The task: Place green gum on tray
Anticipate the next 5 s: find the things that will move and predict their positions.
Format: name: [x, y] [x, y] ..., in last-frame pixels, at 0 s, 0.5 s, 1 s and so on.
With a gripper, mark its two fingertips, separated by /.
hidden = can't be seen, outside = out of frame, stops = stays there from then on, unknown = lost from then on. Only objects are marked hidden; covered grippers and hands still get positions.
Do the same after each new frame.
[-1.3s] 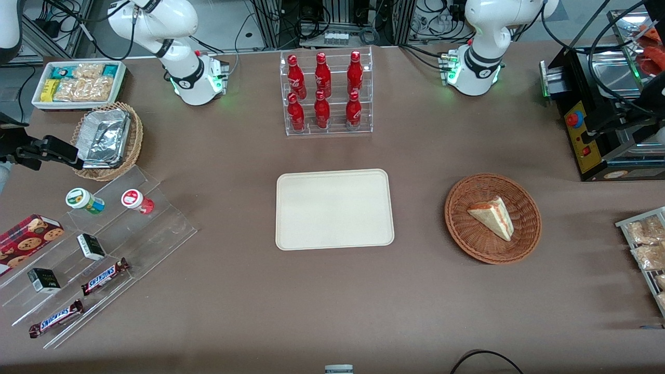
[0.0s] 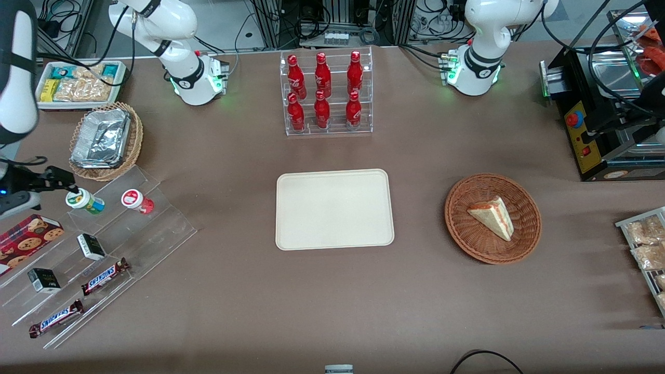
green gum container: [85, 201] [85, 201] [85, 201] [85, 201] [85, 201] [85, 201] [107, 198] [130, 195] [178, 191] hidden hidden
gripper: [41, 206]/[76, 191] [52, 206]/[85, 190] [55, 203]/[87, 187] [59, 205]/[89, 189] [64, 210]/[94, 194] [73, 208]/[91, 199] [63, 209]/[82, 199] [77, 204]/[98, 191] [160, 194]/[180, 185] [250, 190]/[270, 186] [292, 197]/[311, 197]

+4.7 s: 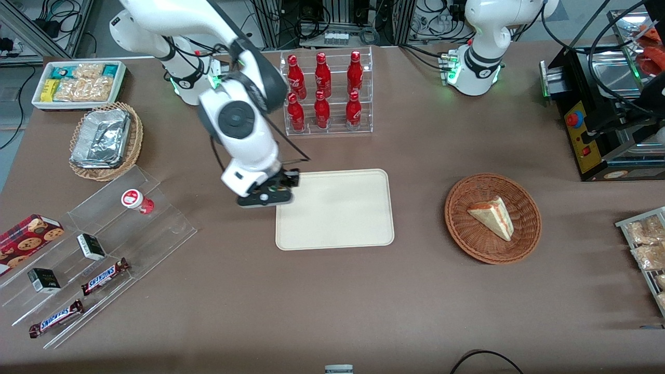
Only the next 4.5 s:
gripper: [271, 192]/[290, 190] [306, 201]/[324, 201] [318, 202]/[336, 202] [322, 200]/[339, 199] [318, 203]/[346, 201] [285, 195]/[317, 195] [197, 160]/[233, 161] [135, 150]/[173, 148] [94, 156]/[131, 158] [60, 164]/[97, 165]

